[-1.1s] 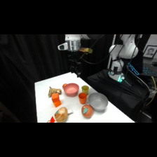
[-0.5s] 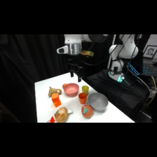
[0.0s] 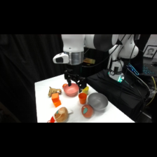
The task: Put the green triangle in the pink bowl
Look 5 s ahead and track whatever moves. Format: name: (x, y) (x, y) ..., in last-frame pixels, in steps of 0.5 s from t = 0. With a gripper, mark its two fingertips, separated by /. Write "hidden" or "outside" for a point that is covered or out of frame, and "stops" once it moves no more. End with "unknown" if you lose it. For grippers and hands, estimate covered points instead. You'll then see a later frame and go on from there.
green triangle block: hidden hidden hidden hidden hidden hidden hidden hidden (73, 118) (72, 107) (69, 88)
gripper: (70, 85)/(80, 91) (70, 99)/(83, 106) (71, 112)/(84, 119) (67, 122)/(80, 130) (65, 127)/(77, 136) (67, 127)/(78, 135) (70, 130)/(75, 134) (71, 131)/(74, 133) (72, 122)/(75, 124) (71, 103)/(73, 105) (67, 86)/(69, 87)

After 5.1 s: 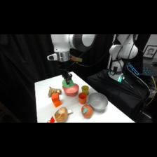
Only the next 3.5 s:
green triangle block: (68, 83) (67, 78) (68, 80) (69, 82) (71, 85) (71, 88) (72, 89) (72, 90)
gripper: (67, 83)/(68, 84) (67, 77)/(67, 78) (68, 79)/(68, 80) (69, 83)/(69, 84) (70, 85)/(71, 86) (70, 84)/(71, 87) (69, 81)/(70, 85) (68, 75)/(69, 79)

